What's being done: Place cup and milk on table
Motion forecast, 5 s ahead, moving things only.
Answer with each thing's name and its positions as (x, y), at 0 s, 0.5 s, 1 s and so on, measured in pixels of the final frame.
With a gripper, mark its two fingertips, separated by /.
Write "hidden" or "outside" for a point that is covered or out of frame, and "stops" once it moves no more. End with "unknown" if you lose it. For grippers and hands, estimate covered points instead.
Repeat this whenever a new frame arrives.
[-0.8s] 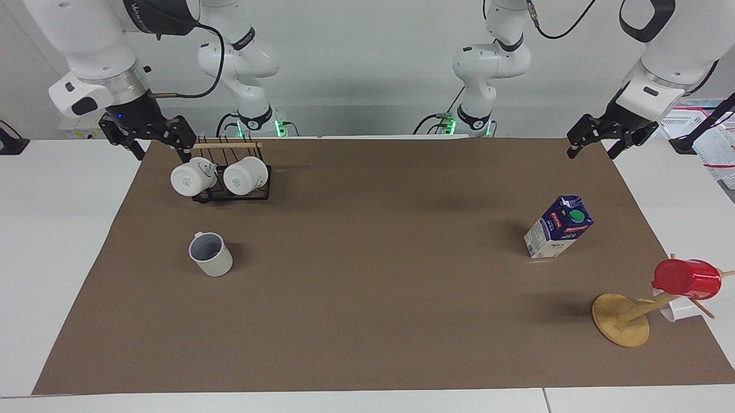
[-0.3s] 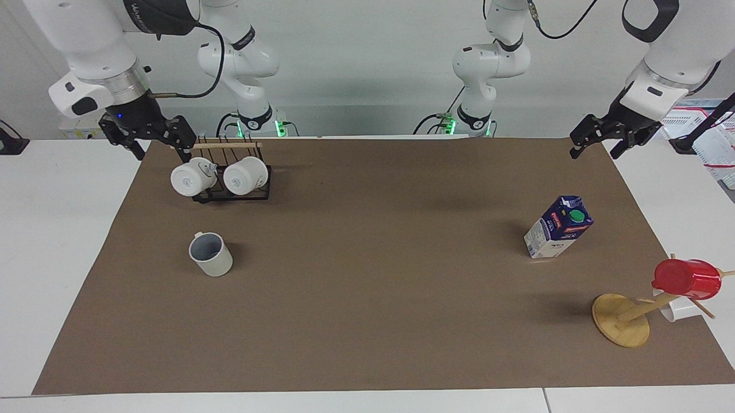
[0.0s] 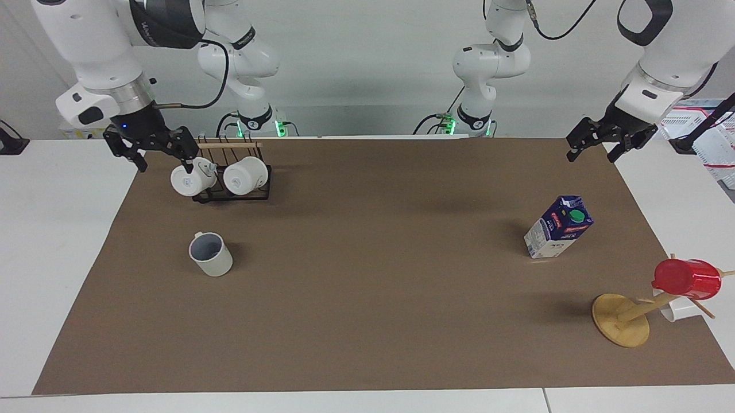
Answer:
white cup with dark interior: (210, 254) (210, 254) (210, 254) (210, 254) (210, 254) (212, 254) (227, 251) (276, 241) (335, 239) (356, 241) (362, 241)
blue and white milk carton: (558, 227) (558, 227) (558, 227) (558, 227) (558, 227) (558, 227) (558, 228) (563, 226) (563, 222) (534, 224) (464, 228)
robot's left gripper: (572, 159)/(610, 159) (569, 165)/(607, 166) (568, 174)/(605, 174) (560, 194)/(596, 193) (557, 215)/(590, 213) (552, 221)/(584, 219) (558, 222)/(577, 221) (564, 220)/(578, 219) (575, 208)/(591, 206) (536, 211)/(551, 209) (462, 213)/(477, 210)
robot's right gripper: (145, 169)/(189, 170) (155, 213)/(198, 208) (164, 256)/(202, 248) (176, 260)/(212, 249) (180, 262)/(210, 253) (190, 262)/(206, 258) (196, 255)/(198, 254) (264, 245)/(266, 245) (329, 240)/(331, 240) (343, 246)/(344, 246) (350, 246)/(352, 246)

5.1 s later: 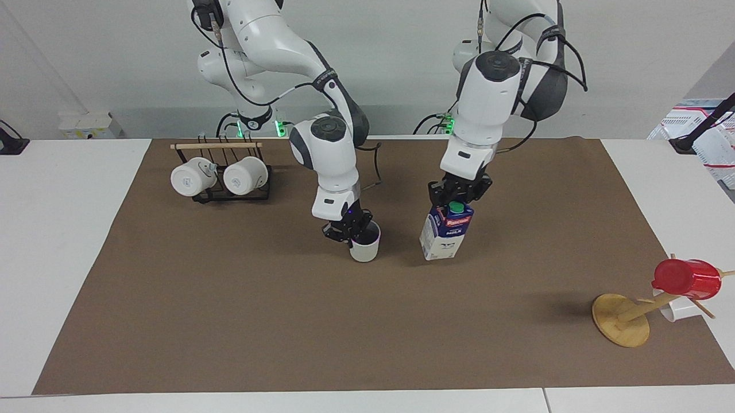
blue and white milk carton: (446, 229) (413, 240) (405, 242) (402, 235) stops
robot's left gripper: (444, 216)/(458, 213) (410, 228)/(425, 224) (400, 230)/(414, 227) (395, 225)/(410, 222) (393, 224)/(414, 220) (391, 219)/(426, 213) (440, 209)/(476, 202) (510, 211)/(548, 205) (544, 198)/(581, 194) (565, 181)/(603, 178) (573, 178)/(611, 176)
robot's right gripper: (350, 246)/(352, 245) (306, 255)/(335, 246) (251, 226)/(291, 223) (179, 186)/(220, 191) (149, 148)/(191, 153) (151, 151)/(194, 155) (147, 153)/(191, 154) (152, 153)/(196, 153) stops

